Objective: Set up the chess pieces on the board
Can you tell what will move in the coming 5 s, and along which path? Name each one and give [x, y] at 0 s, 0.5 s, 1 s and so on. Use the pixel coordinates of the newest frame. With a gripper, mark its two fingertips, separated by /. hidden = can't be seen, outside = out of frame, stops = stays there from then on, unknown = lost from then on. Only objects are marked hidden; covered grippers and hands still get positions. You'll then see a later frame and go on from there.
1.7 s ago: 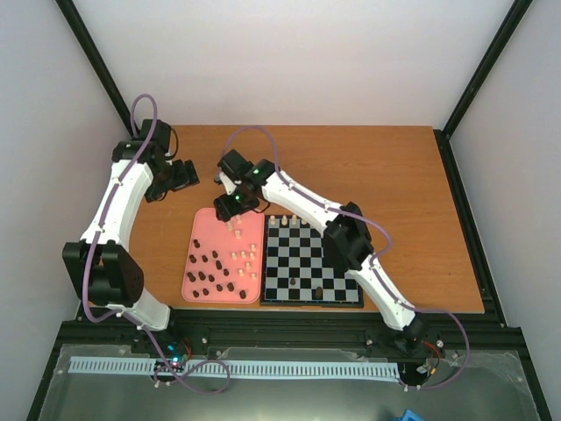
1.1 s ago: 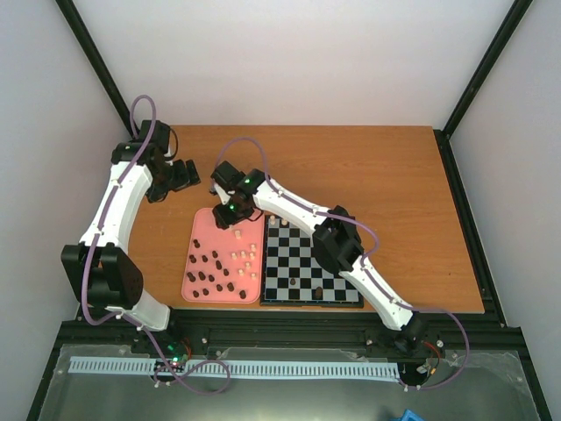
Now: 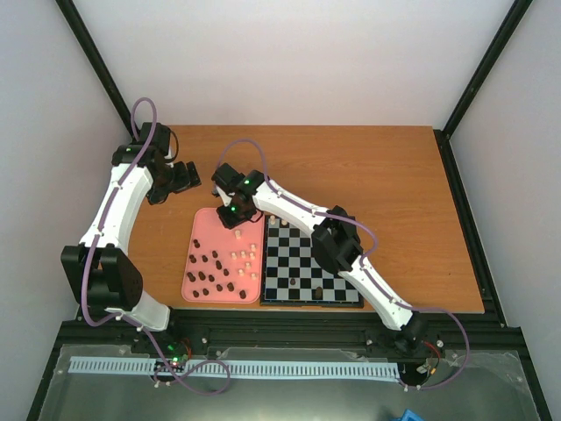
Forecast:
robot's right gripper: [225, 226]/[232, 223] [227, 224]/[230, 223] [232, 205]/[235, 204] [324, 200]/[327, 200] [325, 213]/[328, 213] [324, 217]/[327, 216] [323, 217]/[326, 217] [323, 218]/[326, 217] [321, 221]/[331, 220] [323, 220]/[342, 217] [266, 187]/[285, 182]

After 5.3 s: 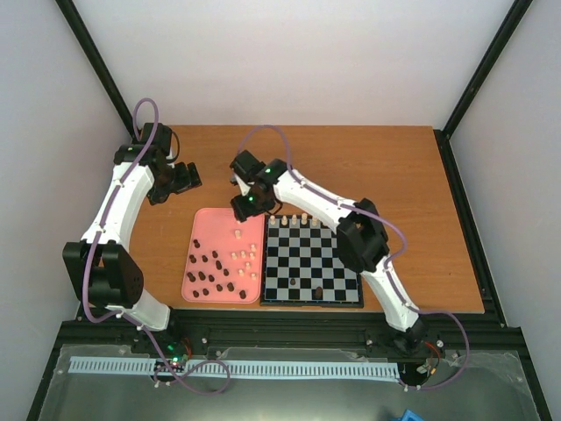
white chess knight: [238, 234] hidden hidden hidden hidden [336, 214] [337, 222] [336, 221] hidden [337, 219] hidden
robot's right gripper: [236, 218]/[254, 211] [229, 236]/[243, 229] [233, 235]/[241, 231] [236, 233]/[239, 231] [280, 180]/[284, 179] [334, 211]/[338, 210] [335, 219]/[339, 219] [334, 218]/[338, 217] [332, 221]/[343, 219] [334, 210]/[352, 208] [276, 184]/[293, 180]

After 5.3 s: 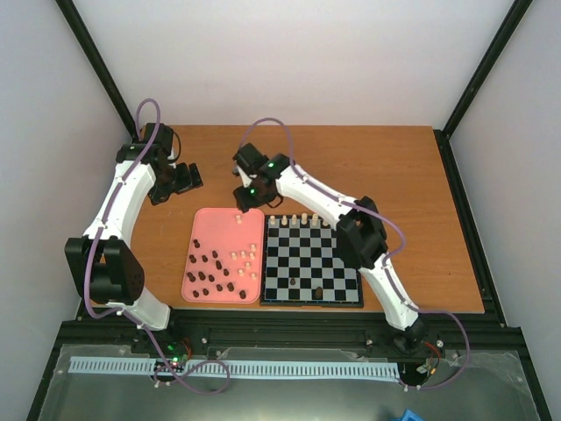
white chess rook: [238, 218] hidden hidden hidden hidden [349, 217] [349, 219] [348, 221] [347, 222] [347, 219] hidden
robot's right gripper: [239, 207]/[255, 201] [233, 219]/[246, 214] [235, 219]/[241, 217] [240, 212]/[243, 211] [328, 184]/[332, 184] [349, 214]/[353, 215] [347, 214]/[350, 214] [346, 218]/[349, 219] [344, 219]/[352, 219] [343, 209]/[360, 210] [268, 209]/[285, 203]

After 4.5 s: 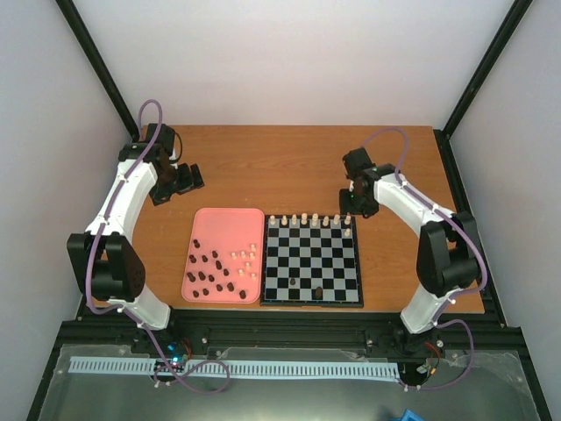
robot's right gripper: [344, 210]/[360, 210] [269, 208]/[286, 202] [243, 240]/[257, 233] [247, 248]/[258, 242] [251, 251]/[255, 248] [254, 244]/[257, 242] [264, 224]/[266, 223] [268, 227]/[271, 226] [270, 230]/[272, 229] [272, 232]/[274, 231] [272, 234]/[277, 232]

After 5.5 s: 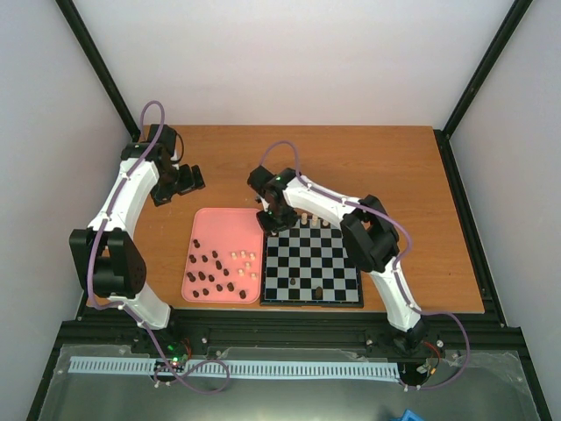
robot's right gripper: [267, 235]/[280, 230] [243, 236]/[256, 228] [246, 256]/[255, 250] [251, 261]/[258, 256] [250, 259]/[256, 255] [252, 256]/[253, 255] [261, 233]/[263, 232] [283, 228]/[285, 227] stops

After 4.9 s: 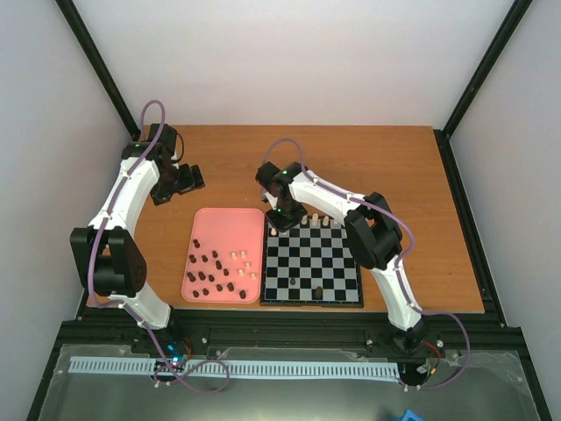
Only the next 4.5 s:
white chess pawn: [243, 254] [243, 254] hidden hidden hidden hidden hidden hidden [296, 228] [296, 230]
robot's right gripper: [283, 231]/[287, 229] [280, 231]/[292, 225] [249, 230]/[262, 221] [238, 257]/[248, 249] [238, 257]/[246, 250] [239, 256]/[246, 250] [243, 253]/[245, 252] [268, 223]/[270, 222] [293, 227]/[296, 226] [293, 228]/[296, 227]

